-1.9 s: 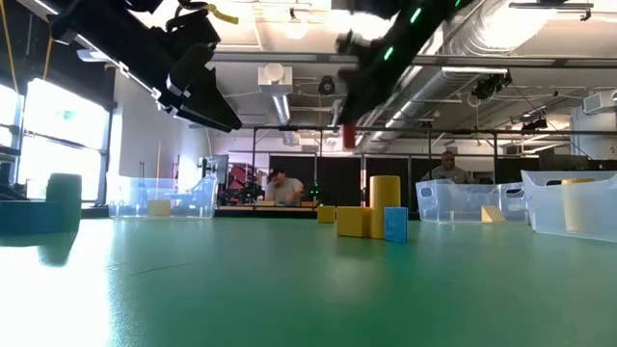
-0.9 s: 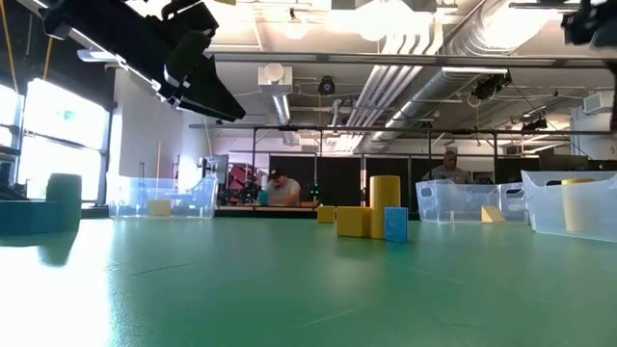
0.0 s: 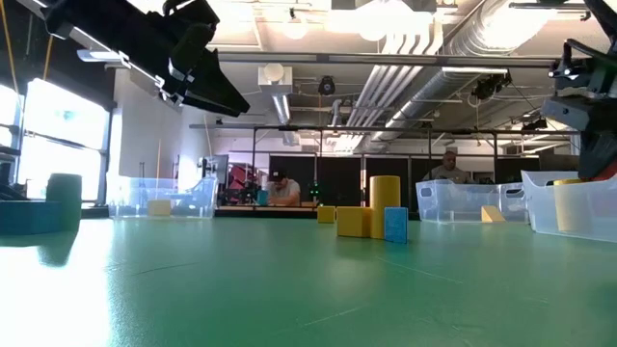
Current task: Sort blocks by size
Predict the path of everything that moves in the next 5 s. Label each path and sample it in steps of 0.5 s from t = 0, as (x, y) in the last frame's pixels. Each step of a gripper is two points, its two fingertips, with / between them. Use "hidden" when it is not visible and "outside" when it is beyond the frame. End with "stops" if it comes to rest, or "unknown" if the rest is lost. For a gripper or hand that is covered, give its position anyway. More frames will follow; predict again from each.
red cylinder: (607, 180) (613, 199) (615, 205) stops
yellow cube: (354, 222) (354, 222) (354, 222) (354, 222) (354, 222) (354, 222) (354, 222) (354, 222) (354, 222) (354, 222) (320, 215)
yellow cylinder: (573, 205) (566, 205) (566, 205) (560, 205) stops
robot's left gripper: (242, 113)/(249, 109) (242, 113)/(250, 109) (242, 112)/(250, 108) (244, 109)/(253, 104) (253, 98)/(260, 91) (263, 81)/(268, 71) (263, 80)/(267, 70) (260, 83)/(265, 74) (258, 88)/(263, 79) (258, 89)/(262, 80) (249, 78)/(252, 74)
robot's right gripper: (588, 178)/(607, 175) (601, 190)/outside (589, 186)/(612, 179) (561, 170)/(588, 162) (479, 93)/(494, 91) (440, 119)/(454, 115) (337, 99)/(346, 114) (314, 139)/(325, 150) (329, 199)/(342, 200) (345, 229)/(356, 227) (319, 234)/(323, 230)

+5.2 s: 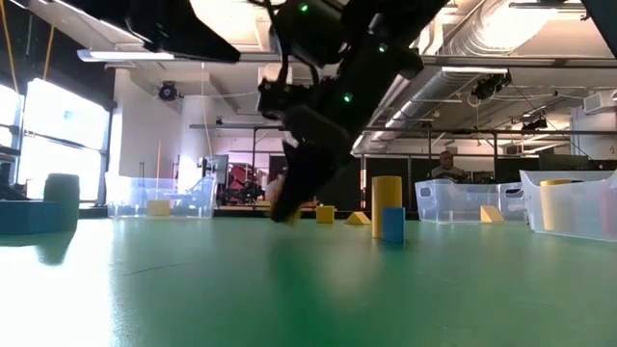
yellow cube: (285, 208) (308, 125) (335, 74) (335, 74) (309, 86) (277, 102) (223, 130) (187, 168) (182, 191) (183, 205) (183, 208)
robot's left gripper: (238, 57)/(241, 55) (221, 33)/(222, 38) (298, 45)/(298, 67) (343, 54)/(350, 82) (346, 69)/(349, 85) (301, 89)/(303, 103) (211, 131)/(215, 136) (186, 179)/(191, 182) (183, 186)/(193, 192) (205, 138)/(217, 141) (227, 87)/(228, 75)
robot's right gripper: (273, 215)/(278, 214) (292, 119)/(296, 129) (320, 64)/(318, 81) (320, 63)/(318, 80) (320, 66)/(318, 84) (326, 36)/(322, 61) (327, 38)/(321, 63) (327, 37)/(321, 63) (327, 43)/(321, 69) (324, 52)/(320, 78) (337, 36)/(323, 64)

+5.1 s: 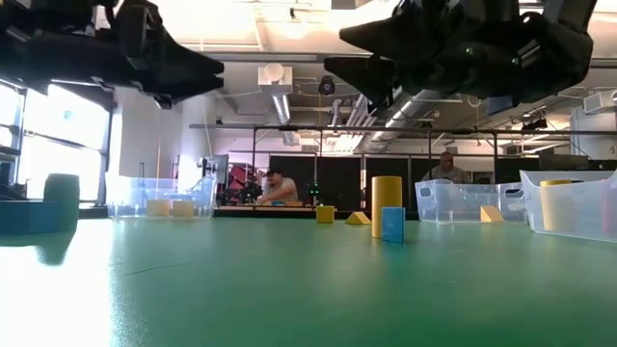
blue block: (392, 225) (392, 225) (392, 225) (392, 225) (392, 225) (392, 225) (392, 225) (392, 225) (392, 225) (386, 224) (378, 224)
robot's left gripper: (226, 81)/(225, 69) (226, 82)/(226, 72) (226, 81)/(225, 69) (226, 82)/(226, 71) (225, 89)/(225, 78) stops
robot's right gripper: (340, 35)/(325, 63) (363, 64)/(362, 80) (391, 83)/(392, 96) (393, 93)/(396, 105) (437, 103)/(434, 123) (400, 101)/(407, 119) (393, 140)/(396, 152) (432, 179)/(431, 191) (420, 193)/(422, 202) (382, 240)/(397, 242) (371, 233)/(392, 239)

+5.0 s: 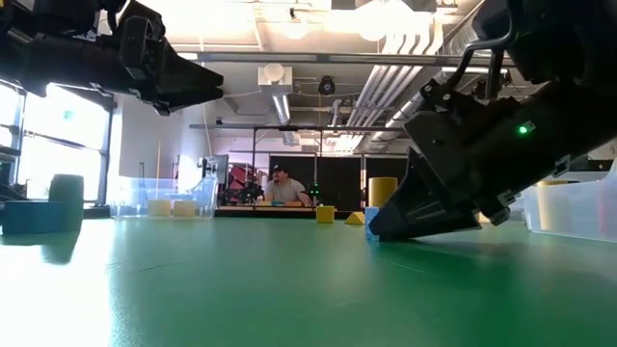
blue block: (378, 224) (376, 224) (376, 224) (308, 221) (232, 218) (180, 217) (194, 195) (230, 141) (265, 87) (288, 52) (292, 46)
robot's left gripper: (225, 93)/(225, 81) (224, 95)/(224, 84) (224, 98)/(224, 87) (224, 98)/(224, 87) (224, 100)/(223, 89) (198, 163)/(197, 162) (181, 219)/(182, 226) (195, 227)/(196, 227) (282, 101)/(282, 100) (291, 25)/(291, 24) (295, 26)/(295, 25)
robot's right gripper: (371, 233)/(392, 239) (370, 236)/(389, 240) (360, 235)/(384, 237) (360, 237)/(378, 237) (365, 239)/(372, 238) (362, 156)/(366, 160) (370, 150)/(373, 153) (370, 149)/(373, 152) (328, 81)/(331, 85) (305, 56)/(309, 67) (290, 25)/(294, 43)

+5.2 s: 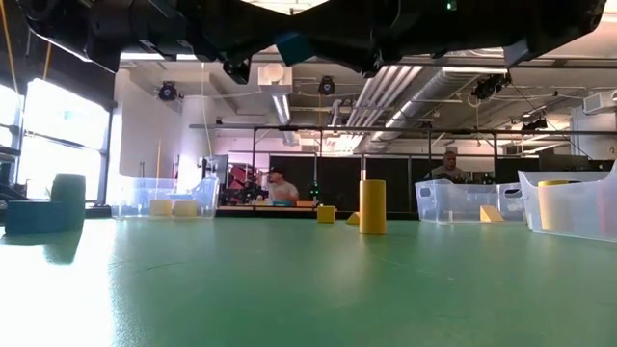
blue block: (294, 44) (293, 44) (306, 56) (366, 84) (438, 149) (457, 184) (459, 194) (458, 210) stops
robot's left gripper: (296, 28)/(296, 27) (298, 19)/(298, 18) (296, 37)/(293, 26) (257, 78)/(256, 69) (262, 107)/(263, 101) (265, 105)/(266, 99) (265, 106)/(266, 100) (265, 106)/(265, 100) (267, 90)/(267, 81) (268, 69)/(267, 56) (275, 83)/(274, 72)
robot's right gripper: (289, 24)/(292, 41) (288, 32)/(290, 39) (296, 52)/(299, 59) (369, 78)/(374, 81) (446, 159)/(453, 159) (451, 187)/(457, 187) (453, 202)/(463, 202) (457, 172)/(469, 170) (422, 115)/(430, 120) (414, 74)/(408, 94) (420, 7)/(402, 35)

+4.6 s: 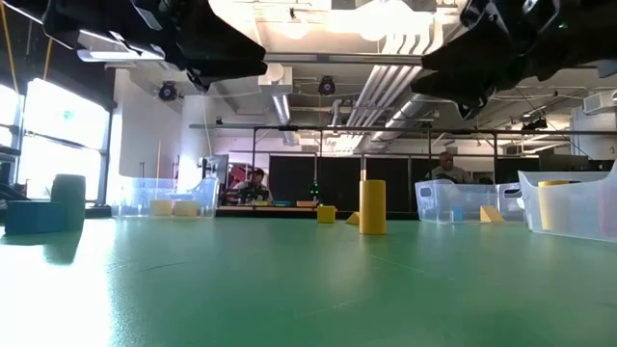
robot's left gripper: (269, 68)/(267, 55) (279, 88)/(279, 77) (286, 98)/(286, 88) (285, 92)/(284, 82) (287, 86)/(287, 75) (287, 84)/(286, 74) (286, 84)/(286, 74) (286, 84)/(286, 74) (286, 84)/(286, 73) (290, 68)/(287, 62) outside
robot's right gripper: (419, 66)/(411, 87) outside/(407, 26) outside/(424, 18) outside outside outside outside outside/(609, 257) (412, 238)/(414, 239) (366, 49)/(364, 66) outside

